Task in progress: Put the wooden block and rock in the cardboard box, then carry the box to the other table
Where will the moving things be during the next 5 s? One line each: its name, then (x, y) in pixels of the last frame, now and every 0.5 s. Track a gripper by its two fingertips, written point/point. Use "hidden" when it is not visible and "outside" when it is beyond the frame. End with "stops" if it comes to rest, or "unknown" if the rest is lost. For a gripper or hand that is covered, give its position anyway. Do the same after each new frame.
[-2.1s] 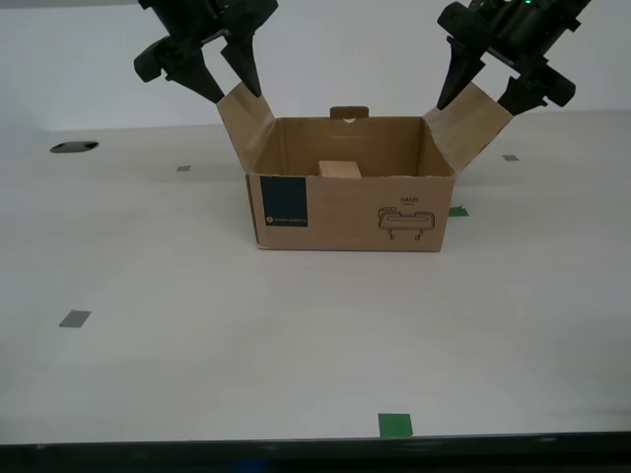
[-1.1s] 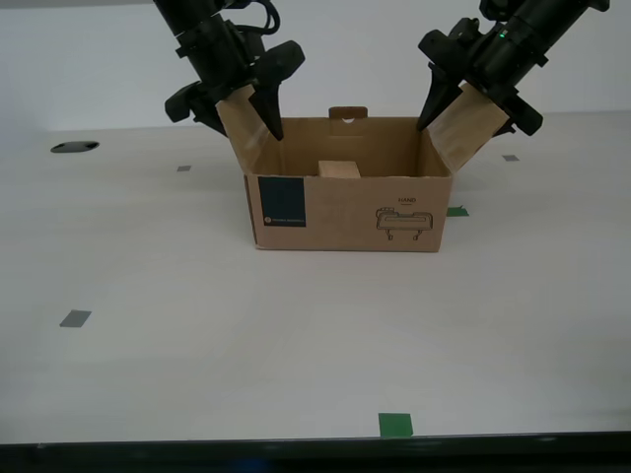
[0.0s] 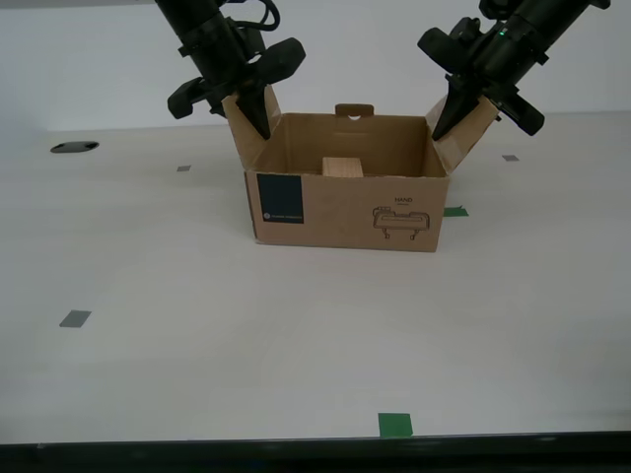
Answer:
cardboard box: (349, 173) (349, 173) (350, 169) (354, 145) (373, 87) (377, 79) (373, 78) (369, 77) (369, 76) stops
wooden block: (342, 182) (342, 182) (342, 177) (345, 151) (363, 93) (353, 87) (347, 92) (342, 96) stops
left gripper: (263, 140)/(268, 139) (263, 140)/(268, 139) (264, 133)/(269, 132) (265, 101)/(270, 99) (265, 53)/(270, 51) (252, 39)/(257, 37) (246, 37)/(251, 35) (240, 34)/(245, 32) (240, 33)/(245, 31) (242, 27)/(246, 25) (241, 26)/(246, 24)
right gripper: (434, 140)/(439, 142) (434, 140)/(439, 142) (435, 136)/(440, 138) (443, 111)/(447, 114) (472, 25)/(477, 28) (479, 16)/(484, 19) (476, 16)/(481, 19) stops

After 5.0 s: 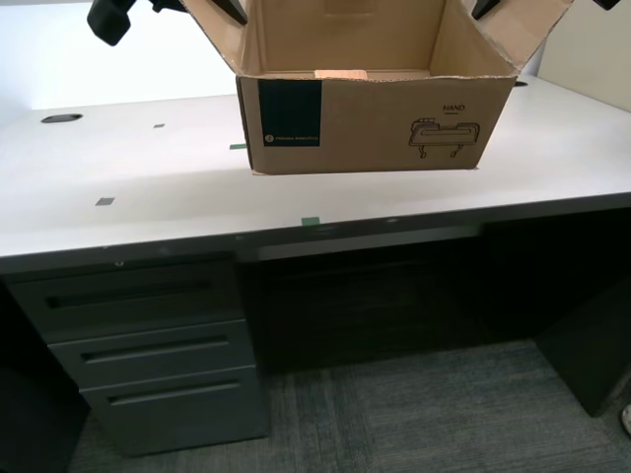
left gripper: (241, 26)/(246, 24) (239, 27)/(244, 25) (241, 29)/(245, 27) (242, 30)/(247, 28) (245, 22)/(250, 20) (248, 15)/(253, 13) (250, 18)/(255, 16) (263, 15)/(268, 13) (262, 21)/(267, 19) (257, 24)/(262, 22) (256, 23)/(261, 21)

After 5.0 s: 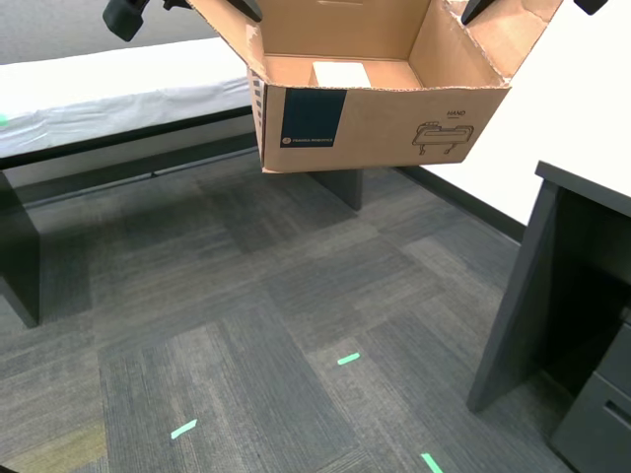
cardboard box: (366, 73) (366, 74) (368, 73) (370, 67) (372, 63) (374, 68) (376, 72) (385, 83) (388, 88) (388, 89) (385, 82)
wooden block: (340, 88) (341, 89) (343, 88) (345, 82) (346, 78) (346, 83) (345, 89) (355, 101) (359, 105) (358, 106) (356, 99)
left gripper: (256, 23)/(261, 21) (256, 25)/(260, 23) (256, 24)/(261, 22) (257, 10)/(262, 10) (258, 1)/(263, 1) (260, 7)/(265, 6) (262, 13)/(267, 11) (272, 34)/(277, 32) (273, 43)/(278, 41) (272, 45)/(277, 43) (274, 37)/(279, 35)
right gripper: (462, 24)/(467, 27) (462, 24)/(467, 27) (463, 25)/(468, 28) (467, 27)/(472, 30) (469, 29)/(474, 32) (469, 31)/(474, 34) (468, 32)/(473, 35) (473, 35)/(478, 38) (475, 36)/(479, 39) (474, 36)/(479, 39) (472, 31)/(477, 34)

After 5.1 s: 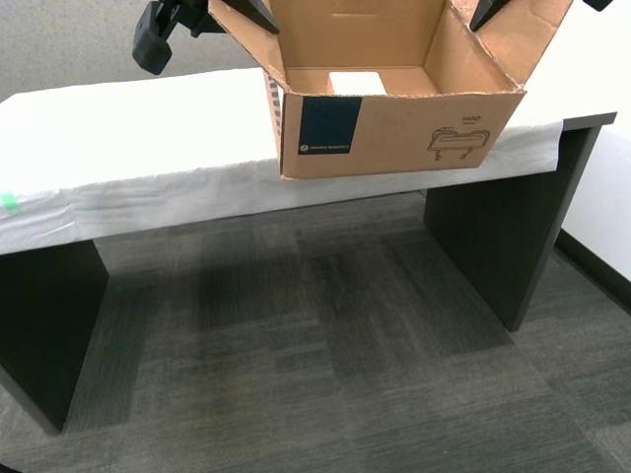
cardboard box: (385, 80) (382, 81) (367, 103) (355, 103) (351, 101) (352, 92) (347, 102) (341, 105) (333, 118) (325, 132) (317, 146)
wooden block: (356, 97) (355, 98) (342, 117) (335, 117) (333, 114) (336, 107) (333, 117) (329, 120) (323, 133) (316, 146) (310, 159)
left gripper: (274, 34)/(279, 33) (273, 30)/(278, 28) (246, 59)/(251, 57) (237, 61)/(242, 59) (235, 59)/(240, 57) (242, 48)/(247, 46) (232, 65)/(237, 63) (225, 78)/(230, 76) (224, 95)/(229, 93) (223, 112)/(228, 110) (223, 129)/(228, 127)
right gripper: (471, 30)/(476, 33) (473, 34)/(478, 37) (458, 40)/(463, 43) (451, 38)/(456, 41) (450, 37)/(455, 40) (451, 36)/(456, 39) (449, 39)/(454, 42) (440, 34)/(445, 37) (425, 52)/(430, 55) (410, 70)/(415, 73) (395, 89)/(400, 91)

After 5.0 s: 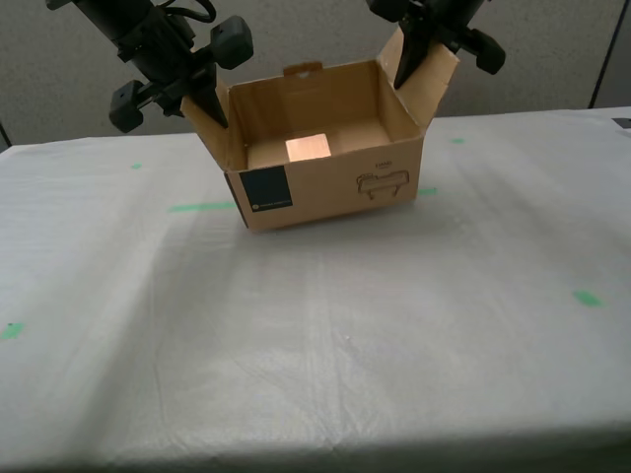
cardboard box: (317, 146) (314, 153) (310, 159) (308, 164) (305, 171) (302, 177) stops
wooden block: (310, 159) (305, 165) (301, 172) (298, 178) (293, 186) (289, 194) stops
left gripper: (223, 129)/(228, 127) (219, 132)/(223, 130) (215, 136)/(219, 134) (207, 140)/(221, 133) (195, 144)/(226, 131) (182, 149)/(230, 128) (173, 142)/(228, 121) (144, 99)/(204, 74) (98, 38)/(165, 10) outside outside
right gripper: (395, 89)/(400, 91) (393, 99)/(398, 101) (391, 110)/(396, 112) (386, 108)/(402, 114) (380, 105)/(414, 118) (374, 101)/(426, 121) (377, 94)/(429, 114) (390, 43)/(445, 66) outside outside outside

